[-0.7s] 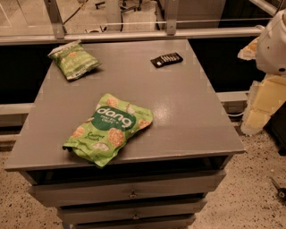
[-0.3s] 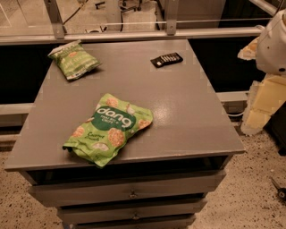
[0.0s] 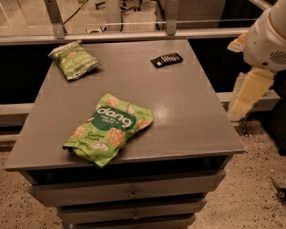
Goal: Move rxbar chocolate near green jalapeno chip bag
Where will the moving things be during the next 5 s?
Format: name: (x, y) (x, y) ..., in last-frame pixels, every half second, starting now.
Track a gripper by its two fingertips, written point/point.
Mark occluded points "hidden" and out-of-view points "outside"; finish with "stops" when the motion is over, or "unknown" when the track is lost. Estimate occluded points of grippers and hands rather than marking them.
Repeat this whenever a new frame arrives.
black rxbar chocolate bar: (167, 60) (167, 60) (167, 60) (167, 60) (167, 60) (167, 60) (167, 60) (166, 61) (165, 61) (159, 62) (162, 59)
robot gripper: (234, 119)/(230, 113) (207, 96)/(204, 90) (189, 83)/(188, 77) (176, 75)/(175, 69) (170, 71)/(170, 64) (167, 67)/(168, 61) (164, 64)/(165, 57) (163, 66)/(165, 59) (162, 68)/(164, 60) (164, 65)/(164, 60) (166, 51)/(165, 48)

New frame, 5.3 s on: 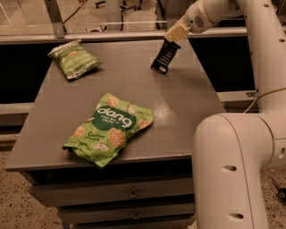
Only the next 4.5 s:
black rxbar chocolate bar: (165, 56) (164, 49) (162, 49) (146, 48) (131, 52) (114, 57) (109, 64) (108, 71) stops
robot gripper: (167, 40)/(166, 37) (165, 33)/(163, 30) (164, 33)/(162, 30) (145, 31)/(144, 28) (128, 37)/(126, 33) (110, 45)/(109, 42) (99, 56)/(98, 51) (90, 68)/(89, 62) (89, 72)/(88, 66) (117, 58)/(115, 52)

